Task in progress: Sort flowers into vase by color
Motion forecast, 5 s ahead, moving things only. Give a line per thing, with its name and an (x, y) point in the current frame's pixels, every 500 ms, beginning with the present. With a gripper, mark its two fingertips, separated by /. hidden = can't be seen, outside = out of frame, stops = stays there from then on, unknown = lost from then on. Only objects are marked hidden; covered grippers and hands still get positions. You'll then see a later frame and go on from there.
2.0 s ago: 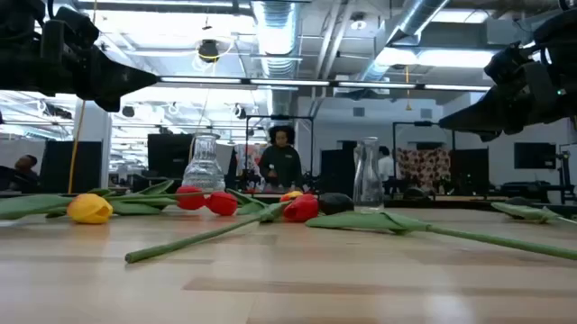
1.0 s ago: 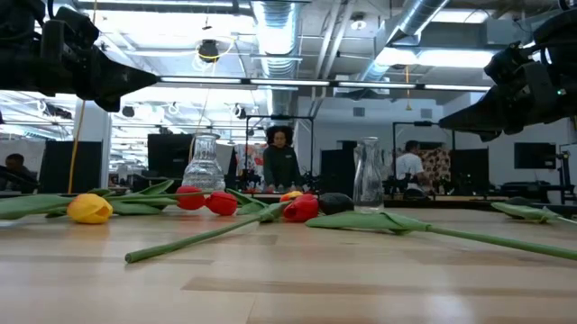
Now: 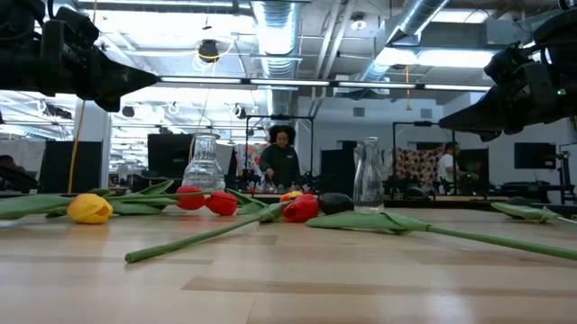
yellow-orange tulip: (92, 202) (92, 202) (92, 202) (92, 202) (92, 202) (92, 202) (92, 202) (92, 202) (97, 202) (120, 201) (148, 183)
robot's left gripper: (155, 82)/(155, 82) (157, 84)/(157, 83) (158, 91)/(157, 79) (159, 80)/(158, 62) (155, 81)/(153, 68) (135, 112)/(123, 110) (115, 163)/(93, 166) (109, 192)/(83, 195) (114, 204)/(88, 208) (96, 204)/(93, 204) (102, 175)/(102, 175)

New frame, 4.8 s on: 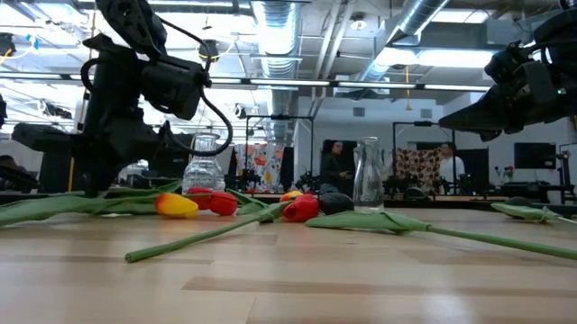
yellow-orange tulip: (133, 200) (170, 158) (206, 116) (232, 72) (220, 38) (208, 44) (206, 58) (218, 80) (223, 92) (221, 103) (221, 106)
yellow-orange tulip: (61, 208) (70, 211) (79, 214) stops
robot's left gripper: (92, 197)/(92, 197) (117, 145)/(117, 145) (175, 124)/(175, 124) (226, 89)/(226, 89) (225, 29)/(225, 29) (212, 41)/(212, 41) (212, 61)/(212, 61) (222, 89)/(222, 89) (223, 101)/(225, 101) (213, 104)/(222, 104) (200, 82)/(205, 76)

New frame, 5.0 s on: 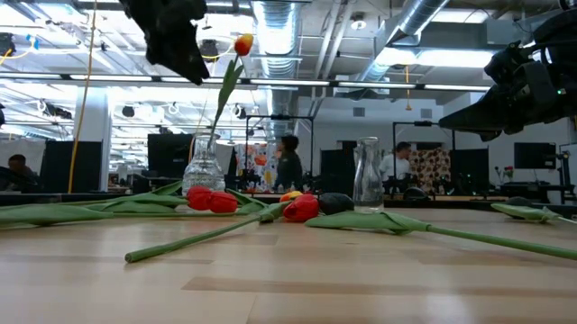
yellow-orange tulip: (81, 214) (81, 214) (81, 214) (81, 214) (81, 214) (81, 214) (81, 214) (81, 213) (94, 185) (126, 120) (170, 76)
yellow-orange tulip: (229, 227) (229, 227) (229, 227) (229, 227) (229, 227) (229, 227) (229, 227) (233, 229) (253, 245) (286, 234) (313, 240)
red tulip: (410, 225) (410, 225) (410, 225) (410, 225) (410, 225) (410, 225) (410, 225) (410, 225) (415, 224) (428, 221) (427, 225)
black tulip: (290, 204) (290, 204) (290, 204) (290, 204) (290, 204) (290, 204) (290, 204) (290, 204) (294, 204) (303, 206) (303, 206)
robot's left gripper: (200, 82)/(205, 76) (162, 81)/(167, 63) (147, 71)/(150, 50) (139, 117)/(138, 104) (105, 186)/(98, 183) (97, 202)/(92, 207) (89, 222)/(85, 228) (85, 225)/(85, 225) (104, 194)/(104, 194) (140, 124)/(140, 123) (180, 76)/(180, 75)
robot's right gripper: (440, 126)/(439, 127) (440, 126)/(439, 127) (440, 126)/(439, 127) (440, 126)/(439, 126) (440, 125)/(439, 126) (440, 125)/(439, 126) (440, 125)/(439, 126) (437, 107)/(436, 110) (438, 91)/(433, 98) (438, 91)/(432, 97) (426, 65)/(421, 69)

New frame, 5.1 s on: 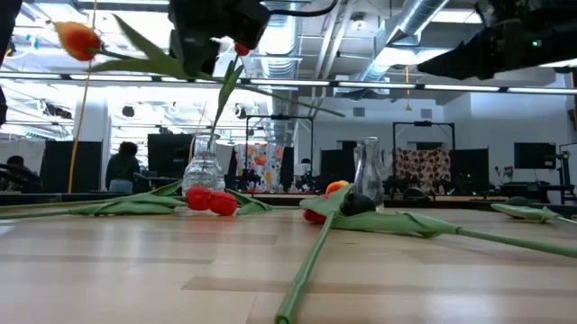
yellow-orange tulip: (179, 68) (238, 58) (290, 43) (294, 42) (298, 41) (315, 47) (335, 49) (355, 46) (375, 44) (356, 39) (340, 39)
robot's left gripper: (195, 76)/(195, 75) (278, 66)/(278, 65) (309, 46)/(310, 45) (310, 46)/(311, 43) (310, 48)/(312, 40) (310, 60)/(314, 37) (305, 31)/(306, 12) (269, 22)/(269, 7) (294, 40)/(297, 27) (322, 22)/(330, 11) (328, 9)/outside
robot's right gripper: (419, 67)/(415, 70) (384, 69)/(376, 62) (336, 63)/(329, 48) (320, 76)/(317, 66) (320, 74)/(320, 74) (333, 85)/(332, 85) (369, 90)/(369, 90) (385, 82)/(385, 82) (362, 55)/(362, 55) (337, 46)/(337, 46) (312, 42)/(312, 42)

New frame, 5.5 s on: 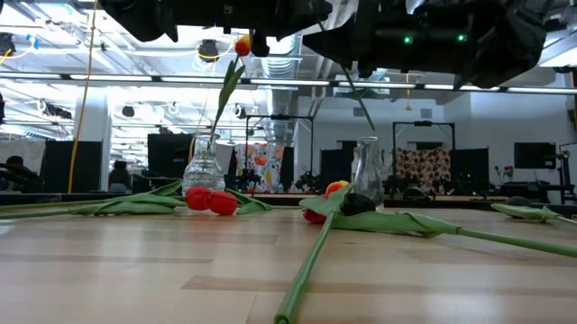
yellow-orange tulip: (328, 40) (303, 28) (274, 20) (235, 19) (197, 29) (197, 46) (208, 66) (215, 82) (213, 93) (212, 97) (205, 96)
robot's left gripper: (329, 12)/(331, 9) (328, 15)/(328, 14) (296, 14)/(297, 14) outside (201, 6)/(201, 6) (210, 37)/(211, 37) (222, 65)/(223, 65) (226, 82)/(227, 82) (223, 82)/(228, 81) (214, 89)/(225, 88) (195, 71)/(203, 66)
robot's right gripper: (307, 42)/(307, 43) (306, 41)/(308, 45) (301, 61)/(307, 70) (301, 73)/(307, 80) (301, 73)/(307, 81) (301, 73)/(307, 81) (301, 73)/(307, 81) (301, 73)/(307, 81) (301, 73)/(307, 80) (301, 72)/(307, 81) (309, 72)/(315, 80)

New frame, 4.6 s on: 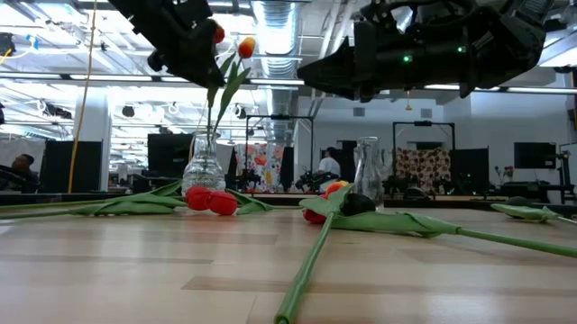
black tulip: (536, 212) (536, 212) (536, 212) (536, 212) (536, 212) (536, 213) (538, 213) (535, 213) (516, 198) (468, 163) (413, 134)
robot's left gripper: (212, 86)/(222, 85) (191, 68)/(198, 62) (174, 62)/(180, 54) (176, 67)/(182, 58) (176, 69)/(182, 61) (175, 70)/(181, 62) (174, 71)/(179, 63) stops
robot's right gripper: (302, 74)/(308, 82) (316, 72)/(323, 79) (381, 83)/(387, 97) (440, 112)/(450, 128) (509, 159)/(525, 168) (532, 197)/(554, 198) (540, 222)/(562, 219) (542, 222)/(550, 221) (518, 204)/(520, 204) (432, 146)/(433, 147) (382, 105)/(383, 107)

